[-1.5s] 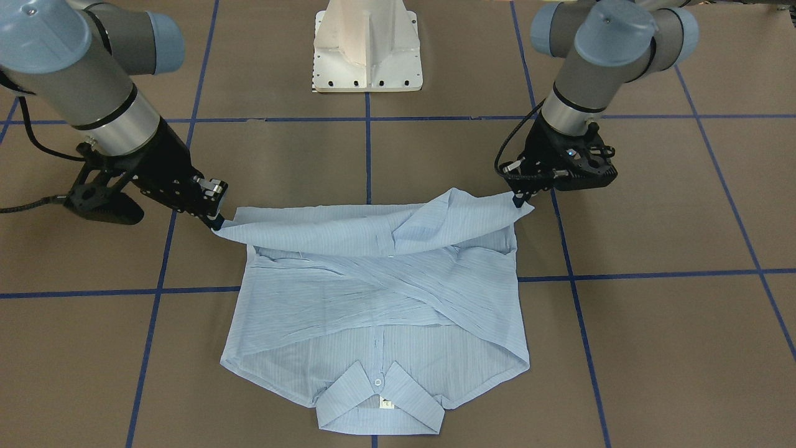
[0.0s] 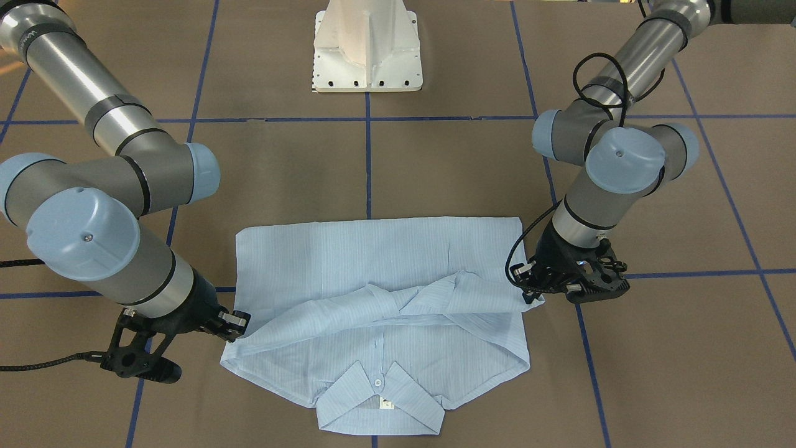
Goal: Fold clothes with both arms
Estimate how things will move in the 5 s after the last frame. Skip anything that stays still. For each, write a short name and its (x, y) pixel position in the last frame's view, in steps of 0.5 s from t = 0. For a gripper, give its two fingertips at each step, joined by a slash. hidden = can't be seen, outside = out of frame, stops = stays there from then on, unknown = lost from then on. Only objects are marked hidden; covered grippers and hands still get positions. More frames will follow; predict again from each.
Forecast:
light blue collared shirt: (379, 316) (380, 316) (381, 316) (381, 316) (381, 316) (381, 316) (380, 316) (362, 303) (345, 283) (327, 252) (310, 220)
robot's left gripper: (527, 300)/(527, 300) (548, 307)/(529, 310) (571, 304)/(527, 311) (567, 298)/(523, 305) (564, 293)/(519, 300) (564, 291)/(519, 299) (563, 290)/(518, 298) (560, 285)/(515, 292) (556, 274)/(511, 283) (541, 264)/(497, 272) (516, 242)/(473, 247)
robot's right gripper: (233, 336)/(232, 336) (242, 342)/(219, 339) (243, 309)/(194, 308) (253, 241)/(210, 243) (261, 231)/(223, 232) (254, 238)/(231, 239) (243, 239)/(243, 239) (235, 228)/(235, 228) (203, 163)/(202, 163) (234, 88)/(233, 89) (264, 63)/(245, 70)

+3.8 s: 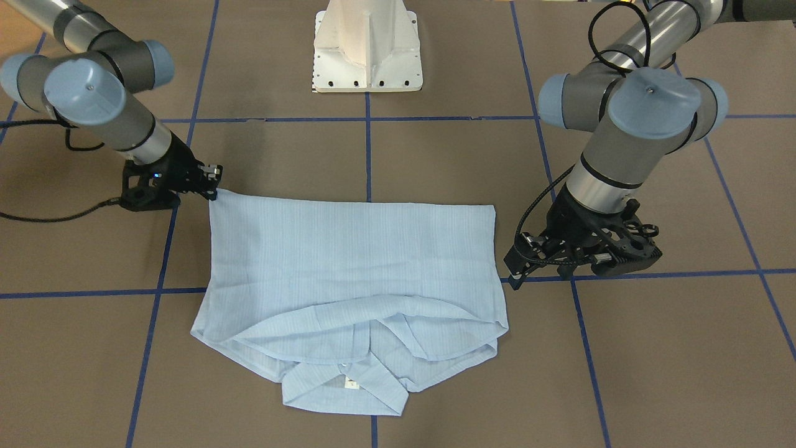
light blue collared shirt: (352, 296) (335, 265) (317, 233) (305, 210) (305, 210) (305, 210) (310, 216) (320, 226) (329, 236) (336, 247) (341, 258)
robot's left gripper: (559, 277)/(513, 286) (549, 268)/(505, 277) (528, 255)/(484, 262) (486, 214)/(446, 221) (458, 196)/(424, 205) (458, 199)/(428, 209) (455, 203)/(433, 210) (440, 206)/(440, 206) (456, 262)/(455, 262) (461, 347)/(460, 347) (442, 374)/(442, 374)
robot's right gripper: (212, 194)/(211, 194) (215, 119)/(215, 119) (253, 62)/(247, 64) (274, 79)/(239, 92) (278, 102)/(238, 116) (279, 104)/(238, 118) (277, 106)/(236, 119) (275, 108)/(234, 122) (272, 111)/(230, 124) (268, 118)/(226, 130) (271, 125)/(229, 137)

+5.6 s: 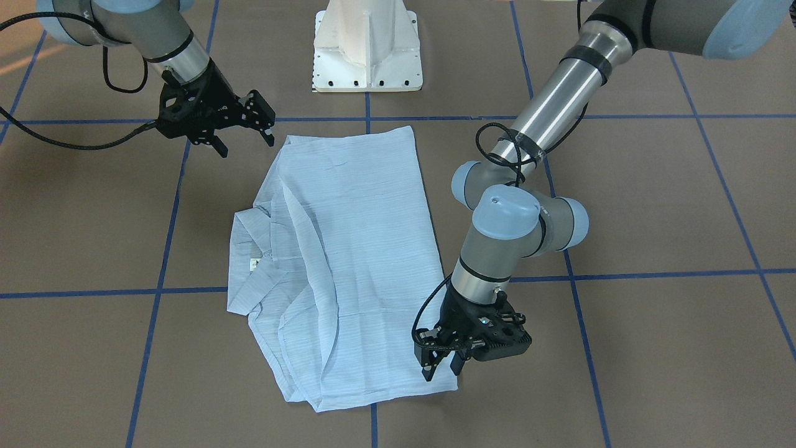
robot's left gripper: (456, 371)/(428, 376) (494, 330)/(449, 334) (504, 316)/(459, 319) (505, 315)/(461, 318) (502, 314)/(458, 317) (498, 308)/(453, 311) (465, 228)/(425, 231) (426, 141)/(390, 146) (417, 128)/(387, 135) (416, 130)/(390, 138) (413, 133)/(392, 139)
robot's right gripper: (272, 151)/(229, 161) (293, 189)/(249, 200) (305, 209)/(263, 222) (311, 215)/(271, 229) (284, 232)/(241, 247) (240, 250)/(193, 267) (247, 228)/(200, 245) (246, 199)/(199, 211) (251, 190)/(205, 201) stops

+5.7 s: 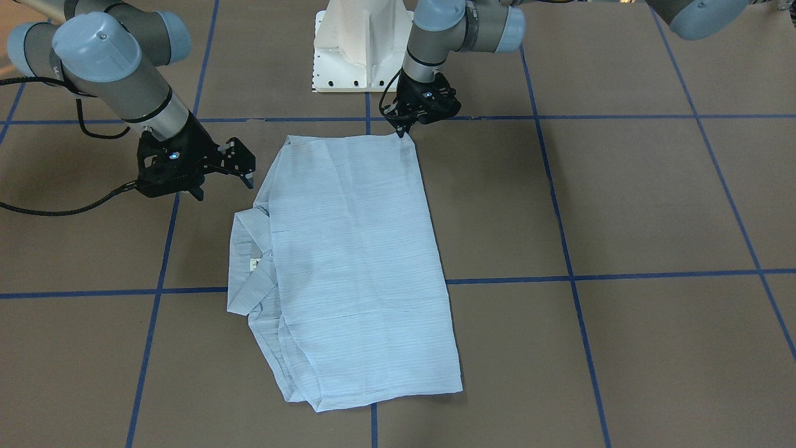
light blue collared shirt: (347, 271) (347, 271) (347, 271) (347, 271) (347, 271) (347, 271) (347, 271) (347, 271) (347, 267) (342, 227) (339, 203)
robot's left gripper: (404, 135)/(397, 138) (399, 135)/(399, 135) (399, 135)/(398, 135) (397, 135)/(397, 135) (397, 135)/(396, 135) (397, 135)/(396, 135) (397, 135)/(396, 135) (397, 135)/(396, 135) (395, 124)/(395, 124) (391, 91)/(391, 91) (391, 39)/(391, 39)
robot's right gripper: (251, 187)/(205, 199) (259, 179)/(214, 187) (295, 160)/(255, 158) (307, 152)/(270, 145) (308, 149)/(272, 140) (311, 153)/(276, 144) (303, 154)/(287, 149) (299, 152)/(298, 151) (300, 143)/(299, 142) (302, 98)/(301, 98) (306, 60)/(306, 60)

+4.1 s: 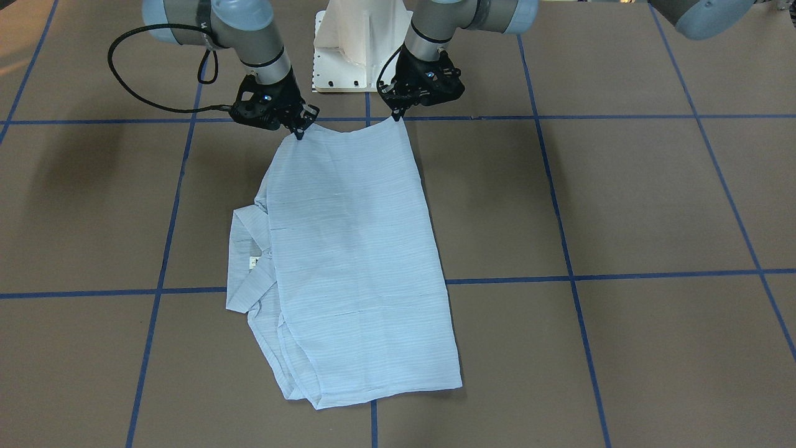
light blue collared shirt: (347, 266) (342, 221) (339, 203) (339, 199) (338, 206) (338, 226) (338, 230) stops
robot's left gripper: (395, 121)/(395, 121) (390, 84)/(390, 84) (392, 37)/(391, 37) (402, 67)/(401, 67) (407, 139)/(407, 139) (411, 205)/(411, 205) (406, 239)/(406, 239) (404, 251)/(403, 251) (441, 264)/(414, 274) (480, 247)/(442, 259) (570, 228)/(525, 230)
robot's right gripper: (300, 140)/(299, 140) (302, 90)/(302, 90) (306, 61)/(305, 61) (299, 93)/(298, 93) (297, 151)/(296, 151) (299, 214)/(298, 214) (295, 255)/(294, 255) (302, 271)/(301, 271) (310, 279)/(280, 275) (332, 258)/(284, 256) (275, 265)/(225, 274)

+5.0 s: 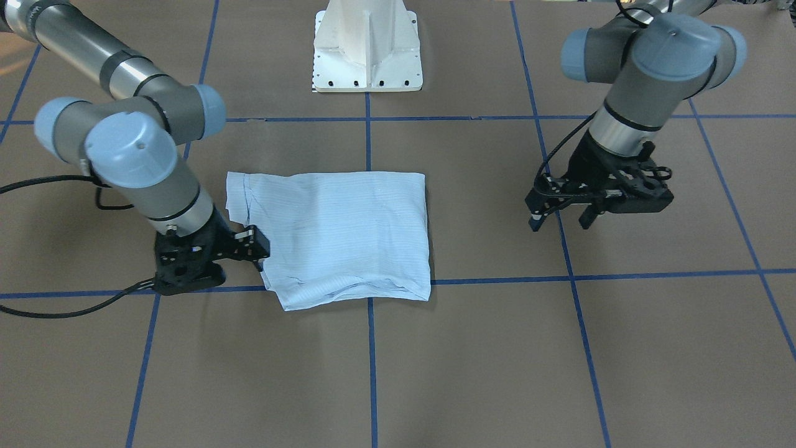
robot's left gripper: (575, 228)/(529, 230) (741, 233)/(682, 230) outside outside outside outside outside outside stops
robot's right gripper: (271, 266)/(221, 275) (108, 284)/(45, 301) outside outside outside outside outside outside outside outside outside

